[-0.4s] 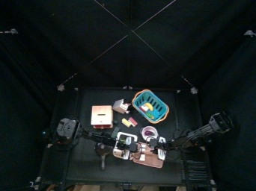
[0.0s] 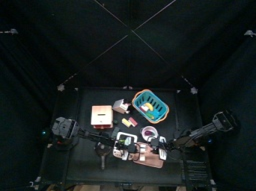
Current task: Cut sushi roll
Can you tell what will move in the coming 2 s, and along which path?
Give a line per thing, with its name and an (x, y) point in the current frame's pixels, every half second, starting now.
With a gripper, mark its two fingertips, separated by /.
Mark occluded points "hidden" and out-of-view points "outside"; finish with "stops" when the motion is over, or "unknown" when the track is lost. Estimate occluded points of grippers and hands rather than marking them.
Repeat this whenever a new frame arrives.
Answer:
robot's left gripper: (140, 155)/(139, 157) (139, 160)/(138, 162) stops

